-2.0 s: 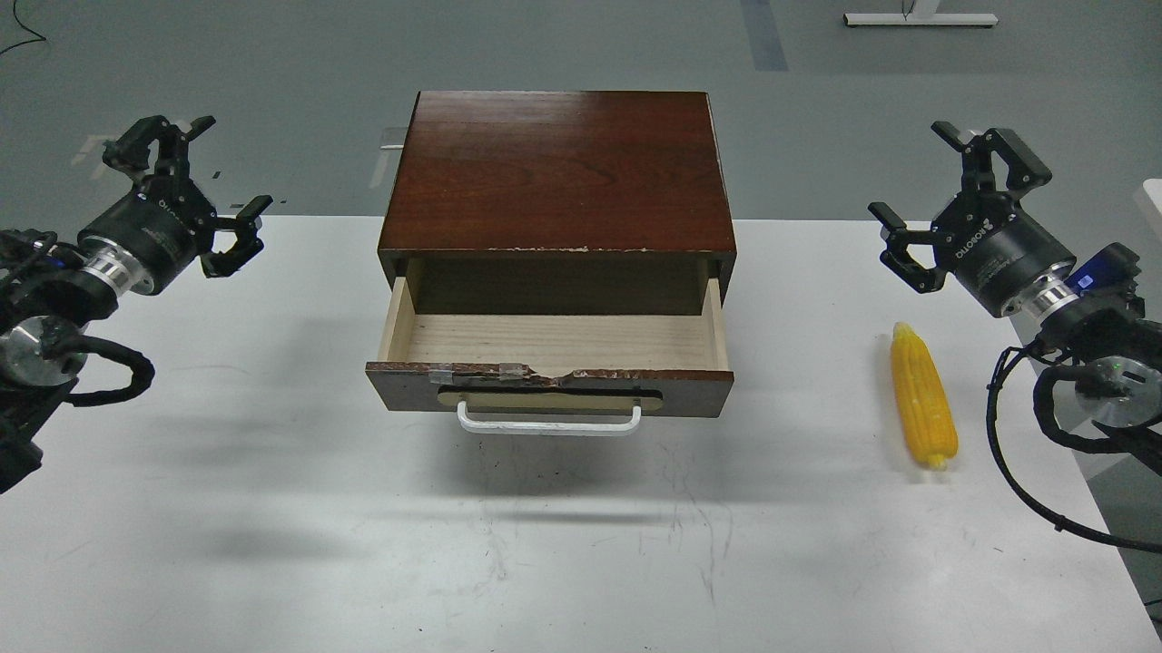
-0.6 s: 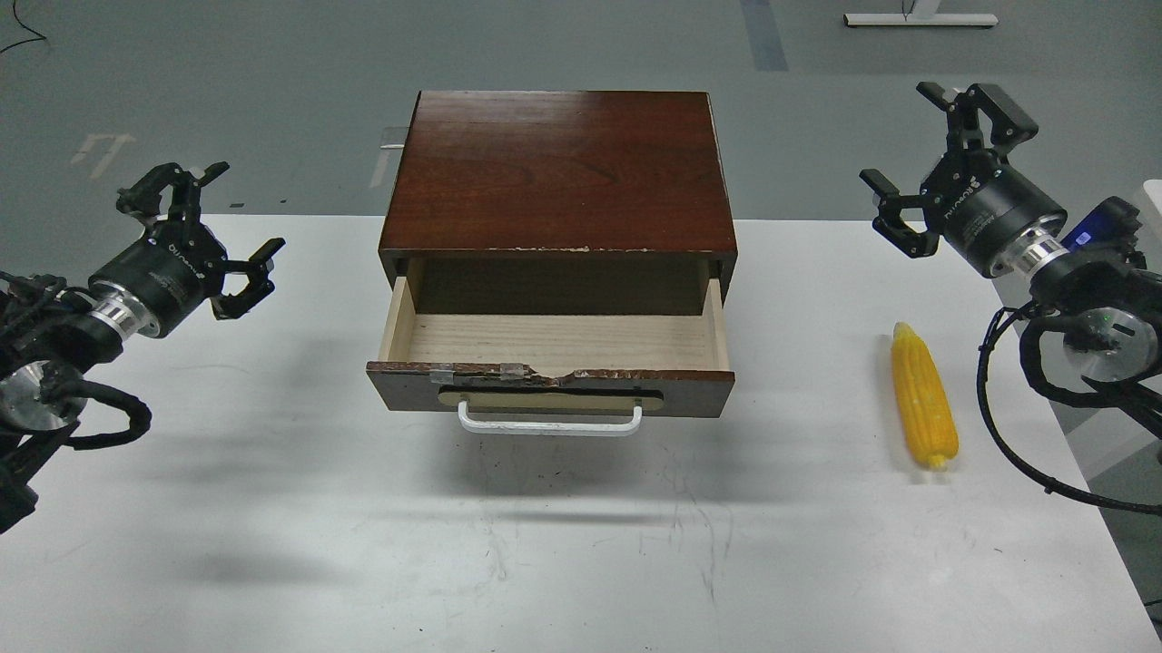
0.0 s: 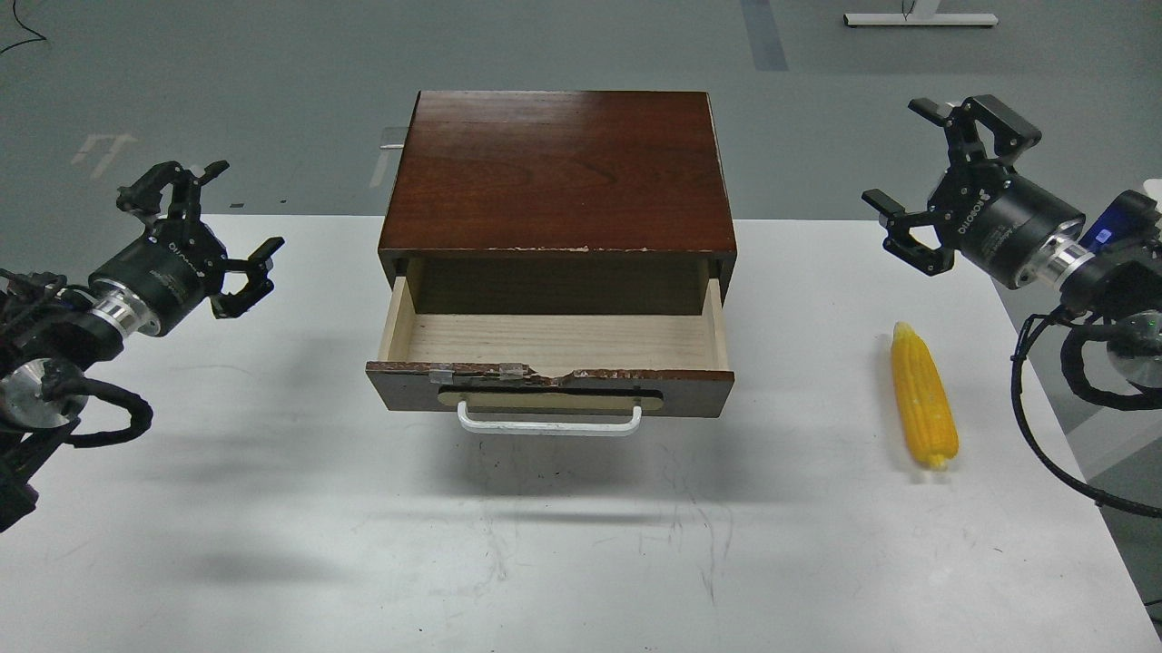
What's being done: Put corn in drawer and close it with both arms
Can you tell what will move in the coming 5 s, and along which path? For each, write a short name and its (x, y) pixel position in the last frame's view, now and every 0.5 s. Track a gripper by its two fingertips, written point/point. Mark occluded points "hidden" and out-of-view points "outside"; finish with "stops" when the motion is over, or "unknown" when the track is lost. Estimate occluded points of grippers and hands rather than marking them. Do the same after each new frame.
yellow corn cob: (922, 395) (922, 395) (922, 395) (907, 391) (897, 288) (606, 77) (527, 223) (516, 335) (515, 333) (509, 348) (508, 350)
robot's left gripper: (214, 158)/(269, 227) (214, 160)/(268, 230) (201, 160)/(256, 229) (190, 159)/(246, 229) (187, 159)/(242, 229) (174, 154)/(231, 225) (151, 148)/(210, 220) (152, 150)/(210, 222) (147, 145)/(207, 217) (79, 61)/(150, 138) outside
robot's right gripper: (919, 107)/(880, 188) (947, 346)/(1010, 335) (923, 354)/(986, 344) (885, 393)/(897, 392) (909, 261)/(909, 261) (576, 114)/(576, 114) (515, 329)/(528, 239) (517, 324)/(533, 236) outside (974, 39)/(913, 123) (1007, 101)/(948, 179)

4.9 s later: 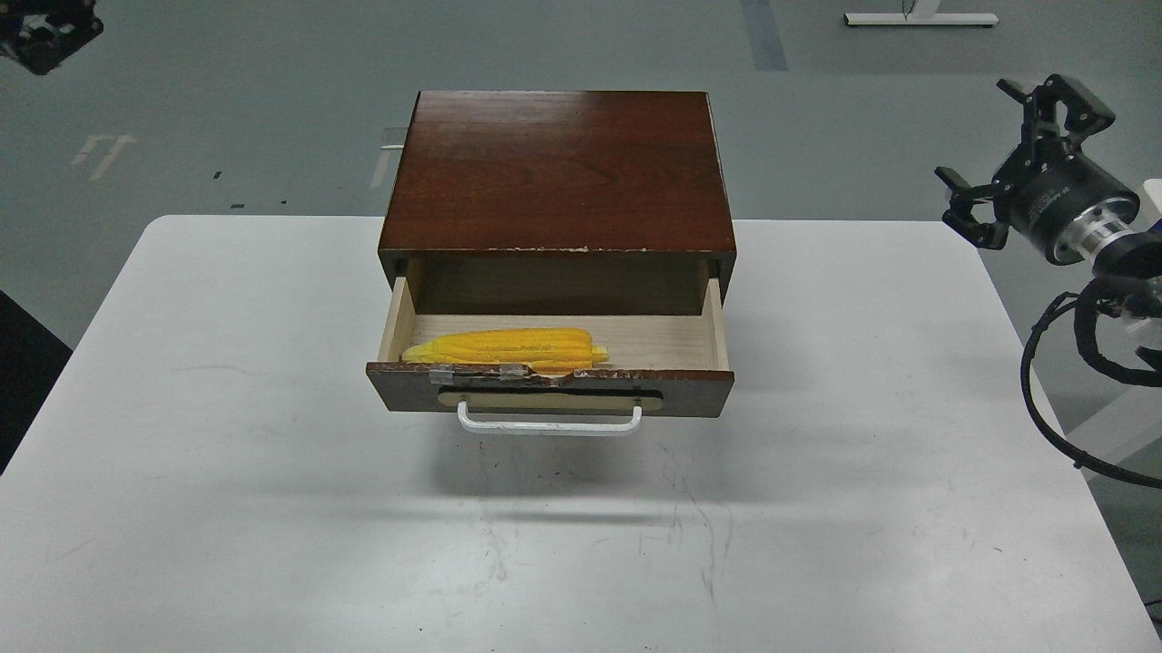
yellow corn cob: (508, 350) (508, 350) (508, 350) (508, 350) (508, 350) (508, 350) (508, 350) (508, 350) (508, 349) (508, 341) (510, 313)
wooden drawer with white handle: (552, 343) (552, 343) (552, 343) (552, 343) (552, 343) (552, 343) (552, 343) (552, 343) (552, 342) (552, 336) (554, 318)
robot's left gripper: outside (417, 155)/(384, 133) (436, 320)/(436, 320) (459, 357)/(459, 357) (493, 452)/(493, 452) (543, 472)/(543, 472) (543, 431)/(543, 431) (539, 453)/(539, 453) (536, 452)/(536, 452) (534, 429)/(534, 429) (529, 397)/(529, 397)
robot's right gripper: (1008, 90)/(947, 169) (1024, 159)/(969, 233) (1038, 197)/(991, 268) (1021, 211)/(983, 281) (1014, 230)/(982, 299) (1029, 138)/(978, 207) (1010, 115)/(955, 184) (1019, 118)/(964, 186) stops

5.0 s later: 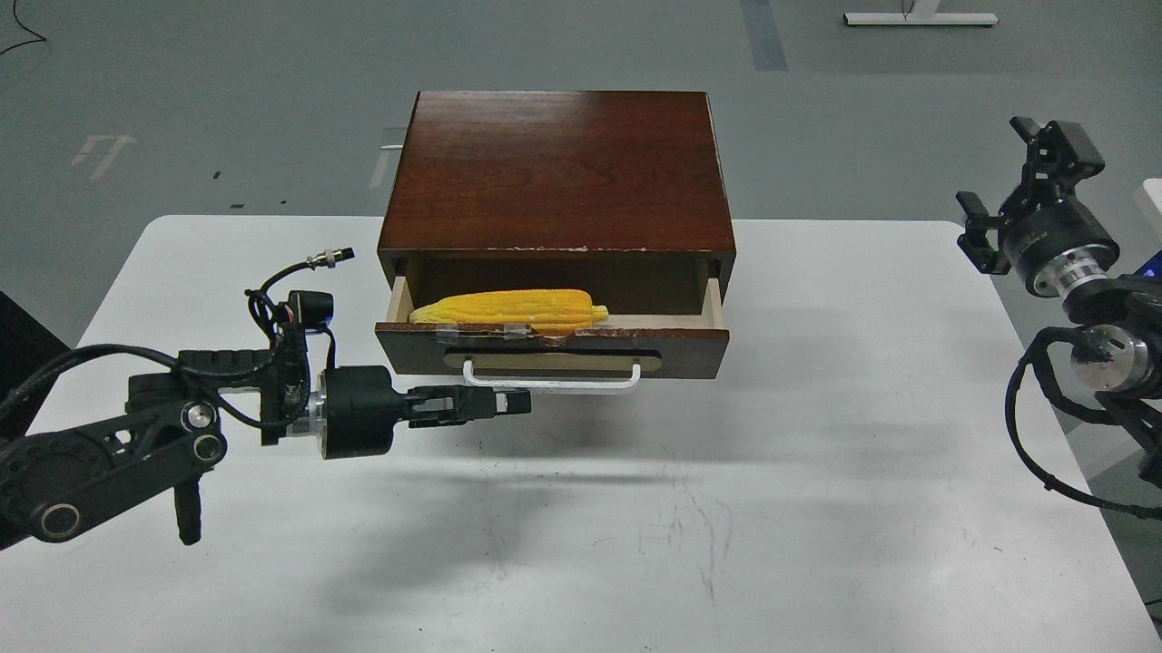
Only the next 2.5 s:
yellow corn cob: (510, 310) (516, 299) (516, 285) hidden hidden hidden
wooden drawer with white handle: (554, 316) (556, 304) (556, 293) (556, 283) (556, 273) (556, 272)
robot's left gripper: (530, 394)/(530, 394) (544, 374)/(542, 375) (552, 358)/(550, 359) (562, 333)/(559, 334) (560, 319)/(555, 321) (560, 332)/(533, 351)

